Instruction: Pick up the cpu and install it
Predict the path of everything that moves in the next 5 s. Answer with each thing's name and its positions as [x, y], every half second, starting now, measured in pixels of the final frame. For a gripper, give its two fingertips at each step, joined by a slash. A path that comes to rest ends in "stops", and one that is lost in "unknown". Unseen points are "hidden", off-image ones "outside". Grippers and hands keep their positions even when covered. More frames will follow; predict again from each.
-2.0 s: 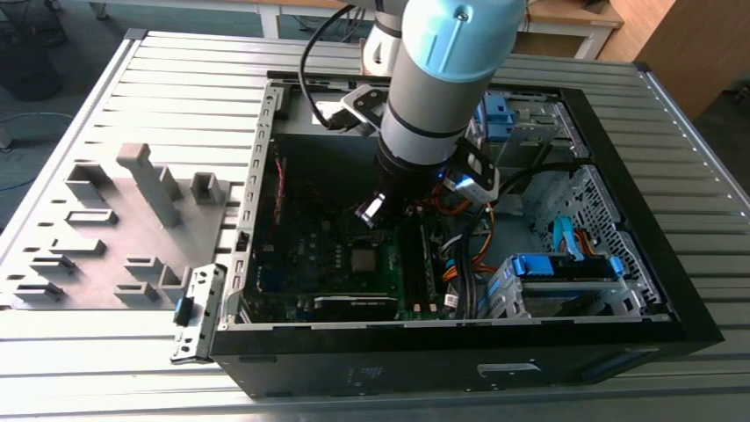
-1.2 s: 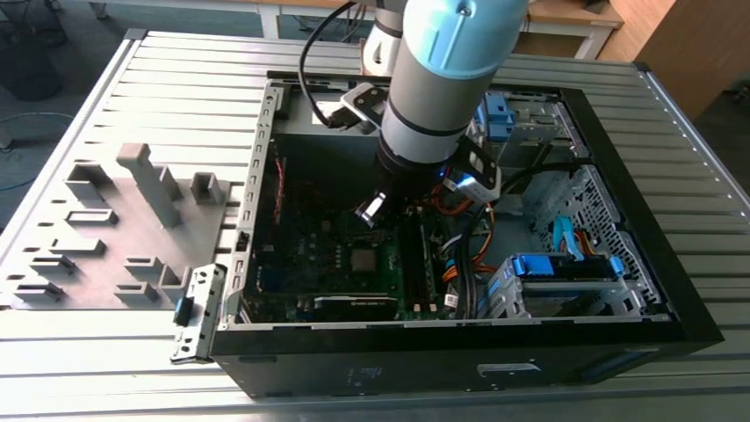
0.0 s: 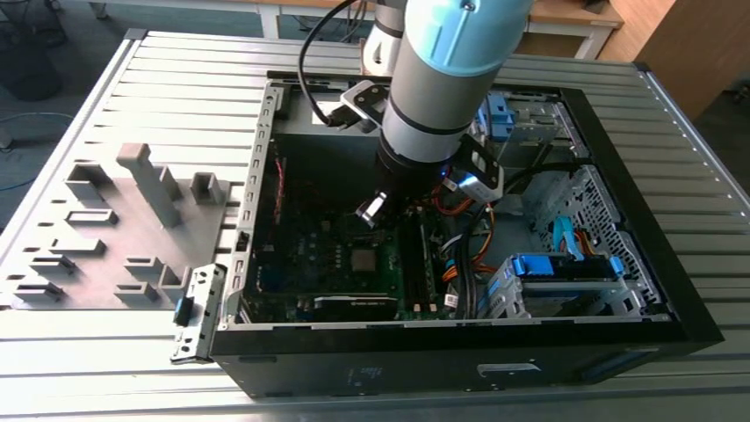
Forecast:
metal CPU socket load plate: [362, 230] [362, 230] [362, 231] [362, 233] [362, 234] [362, 235] [362, 236] [362, 237] [362, 238] [362, 239] [363, 249]

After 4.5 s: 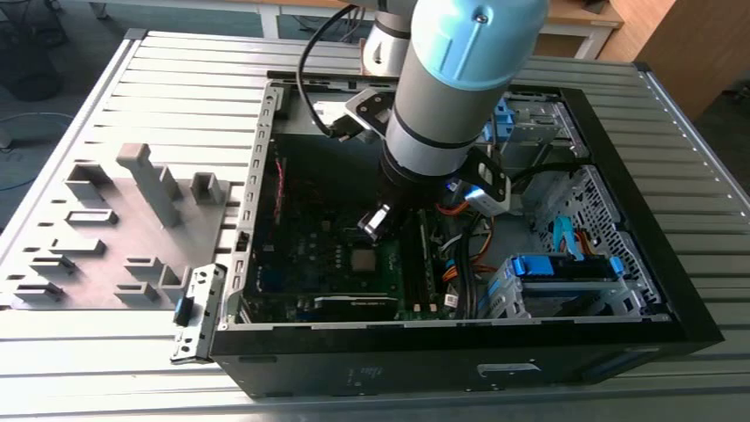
metal CPU socket load plate: [362, 239] [363, 249] [363, 258] stops

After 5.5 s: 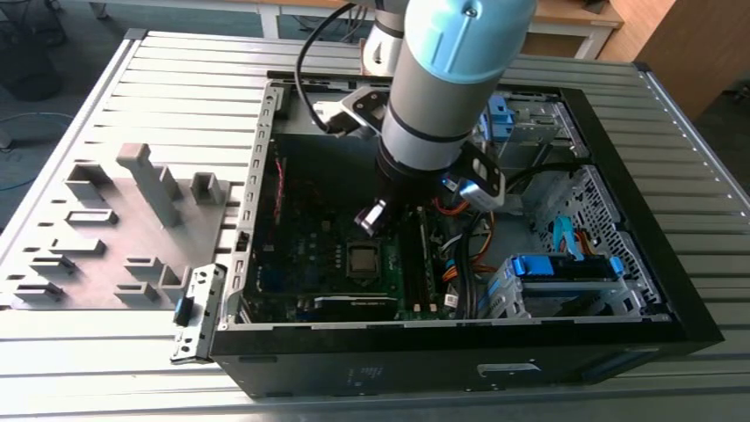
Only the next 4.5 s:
gripper: [389, 229]/[388, 229] [388, 227]/[388, 227] [388, 226]/[388, 226] [388, 225]/[388, 225] [388, 225]/[388, 225] [389, 225]/[388, 225] [388, 227]/[388, 227] [381, 231]/[380, 231] [370, 234]/[370, 234] [368, 242]/[368, 242]

